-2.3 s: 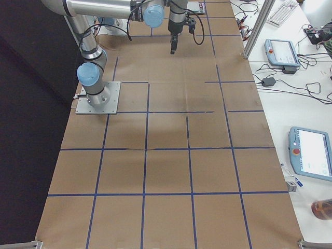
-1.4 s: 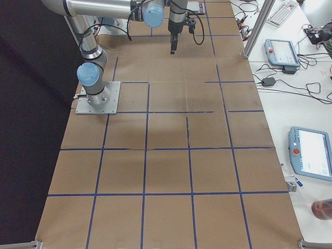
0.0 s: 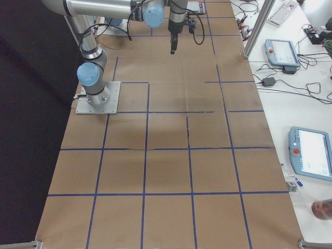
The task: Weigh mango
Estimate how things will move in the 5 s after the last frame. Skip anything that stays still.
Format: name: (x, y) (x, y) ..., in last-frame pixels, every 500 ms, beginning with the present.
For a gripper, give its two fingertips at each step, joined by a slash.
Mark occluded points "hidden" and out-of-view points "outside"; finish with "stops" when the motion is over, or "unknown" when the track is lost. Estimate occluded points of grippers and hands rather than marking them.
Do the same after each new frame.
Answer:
robot's left gripper: outside outside outside outside outside/(195, 0) outside/(193, 0) outside/(196, 0) (191, 5)/(192, 7) (194, 5)/(195, 8) stops

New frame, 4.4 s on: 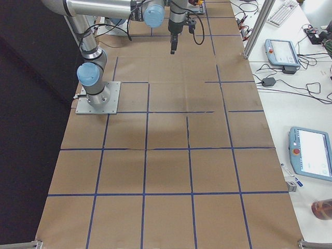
robot's left gripper: (195, 6)/(195, 9) (194, 7)/(194, 10) (194, 7)/(194, 10) (193, 2)/(194, 7) outside outside outside/(183, 4) outside/(179, 3) outside/(176, 4) outside/(173, 4) outside/(173, 4)

